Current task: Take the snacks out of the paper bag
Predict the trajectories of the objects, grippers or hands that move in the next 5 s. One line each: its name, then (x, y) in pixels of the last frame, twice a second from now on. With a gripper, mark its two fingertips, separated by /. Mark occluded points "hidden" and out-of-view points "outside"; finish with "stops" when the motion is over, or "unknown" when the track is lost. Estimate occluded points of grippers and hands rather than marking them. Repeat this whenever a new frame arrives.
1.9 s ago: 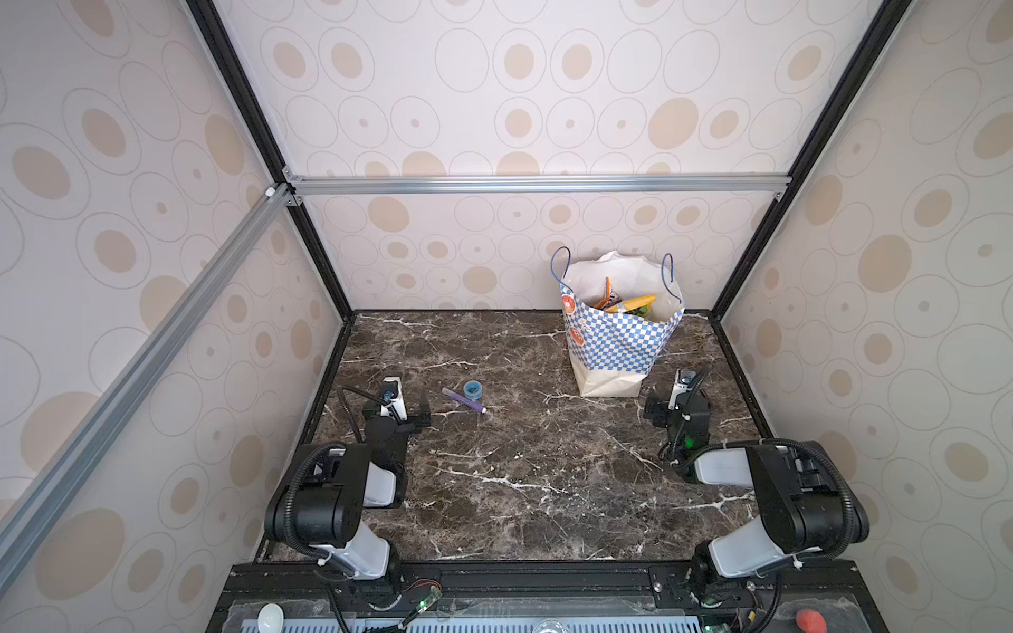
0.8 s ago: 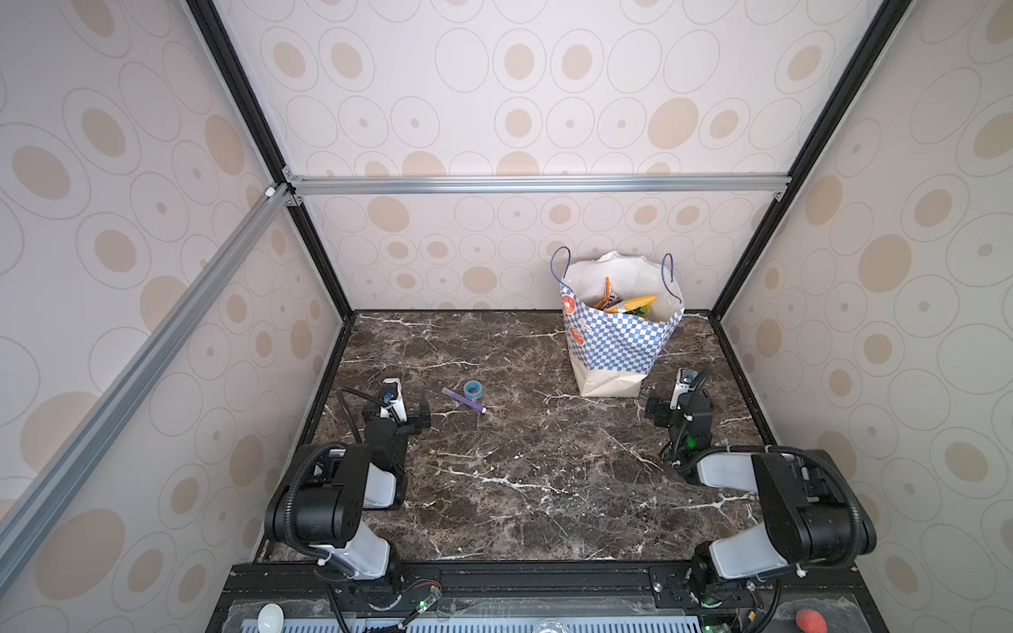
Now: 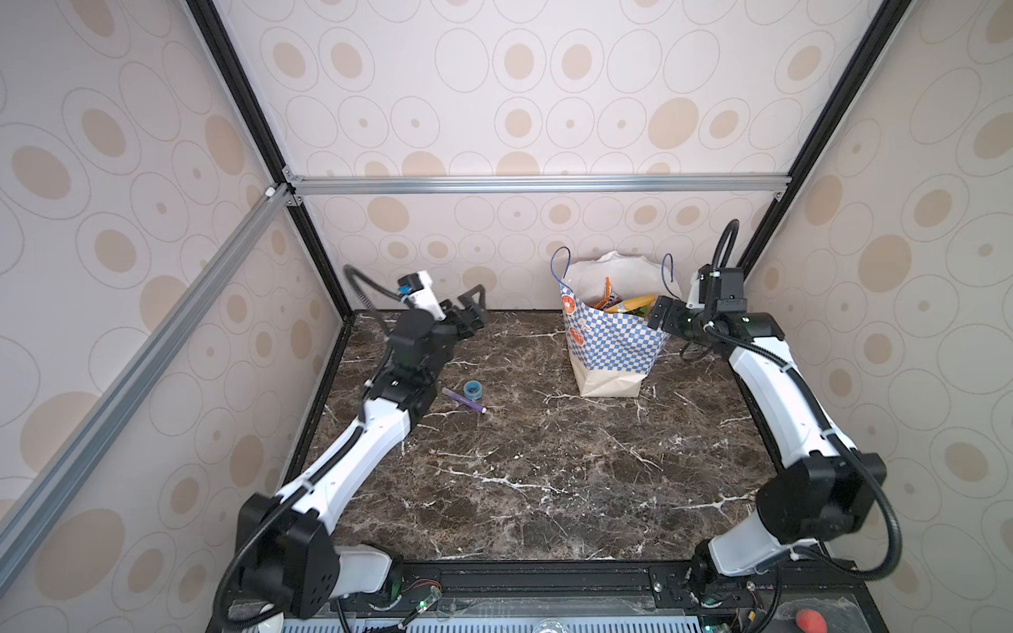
blue checkered paper bag: (619, 326) (616, 326) (610, 332) (580, 358) (554, 377) stops
yellow snack packet: (632, 307) (632, 307) (626, 313) (598, 342) (569, 364) (562, 367) (562, 367) (562, 367) hidden (562, 367) (551, 346)
multicoloured candy packet: (609, 301) (609, 301) (603, 306) (569, 330) (542, 349) (538, 351) (538, 351) hidden hidden hidden (538, 361)
left gripper: (465, 296)/(483, 286) (559, 283)/(567, 289) (574, 298)/(578, 305) (540, 324)/(543, 330) (510, 320)/(522, 325) (495, 328)/(514, 332) (487, 360)/(508, 366) (489, 385)/(510, 394) (495, 391)/(514, 402) (490, 391)/(509, 402) (485, 391)/(504, 401)
right gripper: (647, 316)/(657, 298) (656, 319)/(662, 310) (651, 326)/(656, 321) (621, 352)/(626, 347) (616, 363)/(626, 345) (573, 359)/(575, 333) (523, 368)/(515, 345) (531, 388)/(522, 370) (538, 394)/(533, 384) (532, 378)/(529, 371) (534, 354)/(531, 347)

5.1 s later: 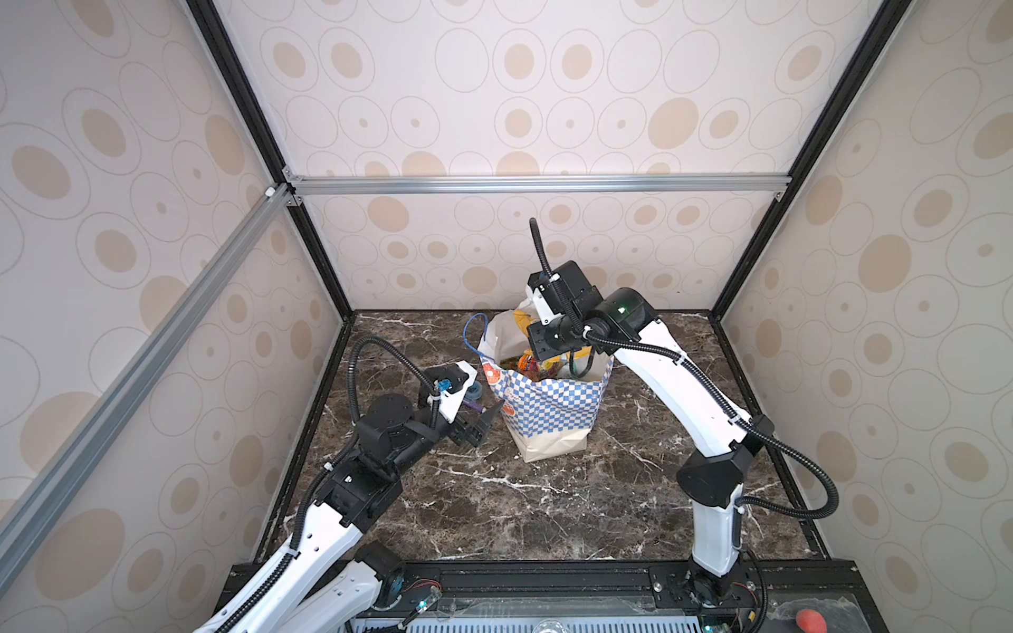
yellow snack packet: (549, 342) (529, 304) (627, 271) (661, 344) (637, 398) (628, 408) stops
left gripper: (484, 391)/(503, 400) (483, 389)/(502, 397) (510, 347)/(529, 342) (533, 348)/(555, 347) (546, 385)/(566, 392) (536, 387)/(556, 394) (522, 376)/(542, 378) (502, 363)/(519, 361) (501, 358)/(513, 356) (508, 367)/(514, 370) (508, 367)/(514, 370)
right gripper: (535, 350)/(532, 342) (526, 329)/(524, 321) (617, 296)/(617, 288) (645, 346)/(647, 339) (619, 385)/(623, 376) (613, 383)/(624, 361) (607, 340)/(616, 311) (534, 342)/(533, 316) (520, 363)/(514, 340) (526, 385)/(518, 366) (527, 392)/(518, 377)

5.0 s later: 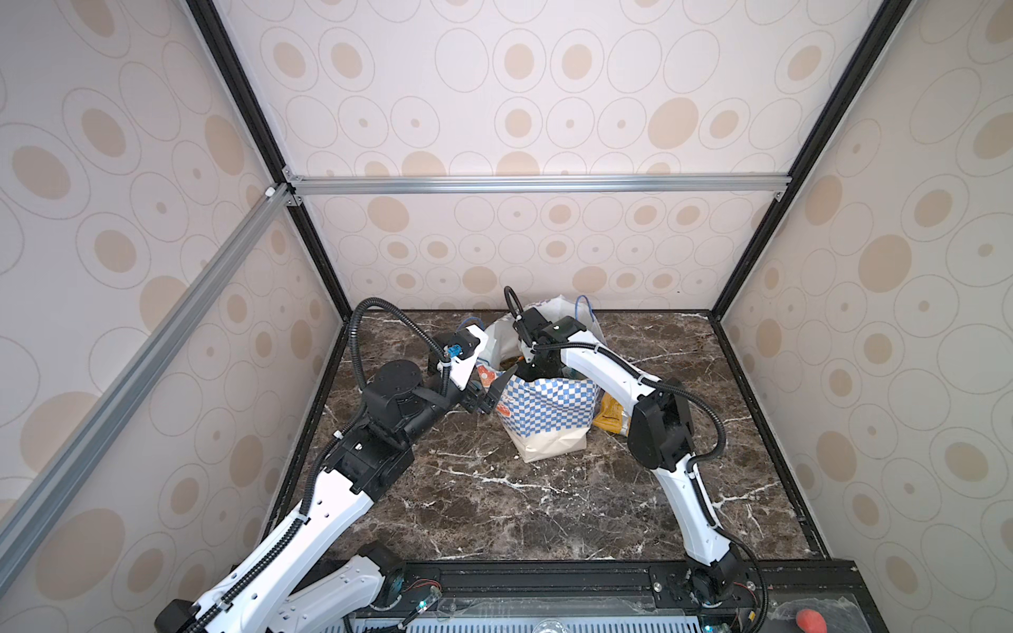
orange and white snack packet: hidden hidden (533, 373) (531, 357) (527, 338) (569, 340) (641, 356) (643, 408) (612, 451) stops
left gripper: (508, 367)/(514, 370) (511, 367)/(518, 370) (511, 367)/(518, 370) (515, 366)/(521, 368) (516, 366)/(522, 367) (527, 380)/(537, 384) (544, 405)/(560, 412) (566, 436)/(583, 448) (575, 450)/(588, 463) (576, 449)/(589, 462) (564, 424)/(579, 437)
right gripper: (527, 392)/(518, 377) (529, 389)/(524, 381) (530, 367)/(527, 359) (530, 347)/(528, 339) (531, 324)/(530, 316) (578, 331)/(578, 323) (654, 357)/(657, 349) (654, 407)/(657, 399) (623, 441)/(626, 433) (620, 440)/(633, 416) (630, 367)/(646, 342)

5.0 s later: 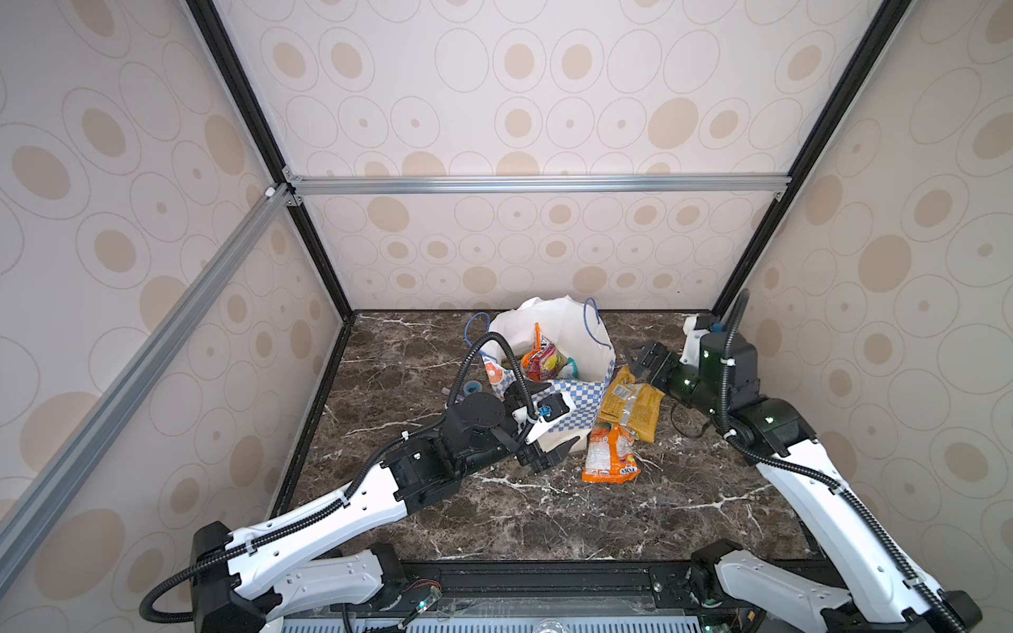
green snack packet: hidden hidden hidden hidden hidden hidden hidden hidden (533, 357) (529, 345) (544, 316)
left gripper: (564, 424)/(579, 437) (534, 386)/(552, 396) (505, 366)/(518, 370) (511, 368)/(519, 371) (516, 370)/(523, 374) (522, 372)/(528, 376) (528, 375)/(534, 379) stops
right gripper: (630, 367)/(646, 342) (553, 318)/(542, 291) (516, 340)/(511, 315) (523, 365)/(517, 342) (528, 378)/(522, 359) (533, 384)/(526, 368) (537, 390)/(531, 378) (536, 376)/(532, 368) (532, 358)/(529, 351) (532, 347)/(530, 339) (549, 324)/(548, 316)

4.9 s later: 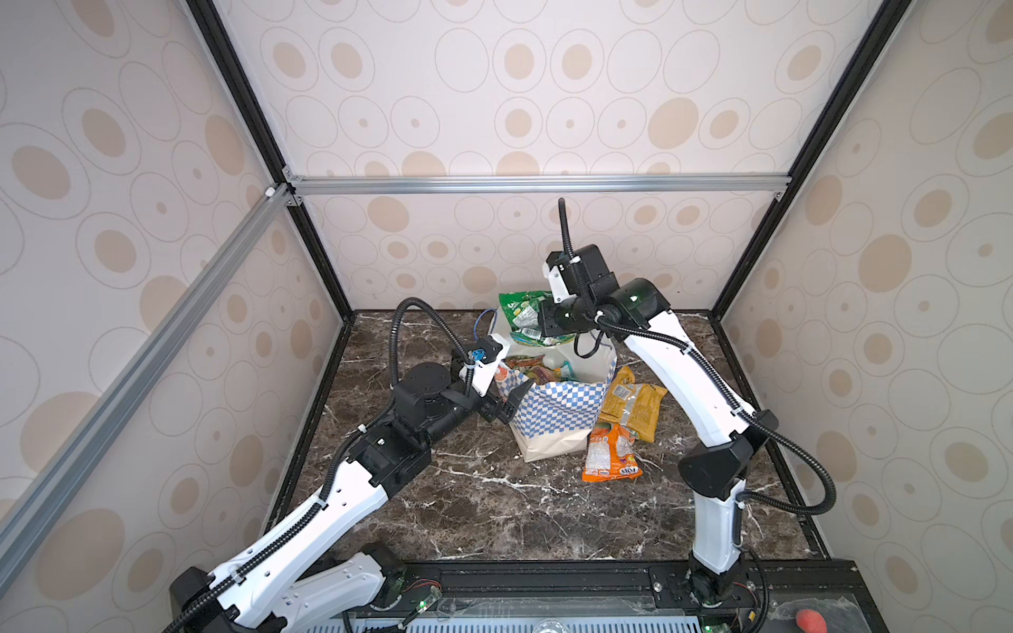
green snack packet: (535, 318) (581, 309) (642, 342) (659, 416) (655, 452) (655, 462) stops
left gripper: (526, 375)/(535, 380) (535, 389)/(551, 394) (556, 417)/(575, 426) (562, 424)/(581, 435) (561, 423)/(580, 434) (560, 421)/(579, 432) (553, 414)/(572, 424) (533, 386)/(552, 394) (500, 365)/(516, 367) (492, 357)/(502, 359) (503, 362)/(509, 365)
right gripper: (540, 324)/(538, 316) (587, 322)/(588, 313) (644, 361)/(646, 352) (648, 430)/(653, 423) (636, 454)/(641, 446) (631, 458)/(641, 440) (623, 412)/(636, 389) (570, 353)/(559, 326) (534, 356)/(525, 331) (524, 375)/(515, 354) (533, 393)/(523, 377)

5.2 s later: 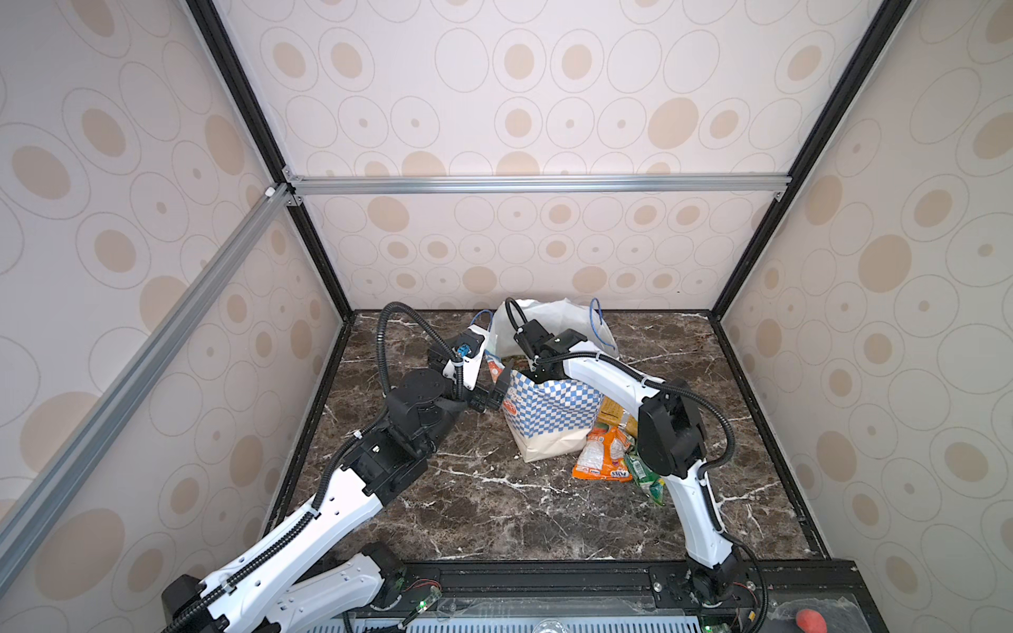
multicoloured candy packet: hidden hidden (535, 366) (531, 338) (538, 306) (552, 300) (570, 363) (587, 427) (585, 467) (562, 481) (564, 483)
left gripper: (506, 364)/(513, 367) (513, 364)/(519, 367) (514, 364)/(521, 367) (514, 364)/(521, 367) (515, 366)/(523, 369) (520, 374)/(534, 380) (533, 390)/(550, 397) (547, 405)/(565, 415) (553, 413)/(572, 424) (552, 409)/(571, 420) (549, 381)/(567, 392)
right gripper: (535, 396)/(526, 381) (533, 389)/(529, 381) (529, 366)/(526, 358) (531, 342)/(529, 334) (540, 318)/(538, 311) (557, 314)/(557, 306) (574, 376)/(574, 368) (591, 438)/(591, 429) (585, 475)/(585, 465) (557, 482)/(557, 470) (579, 473)/(571, 448)

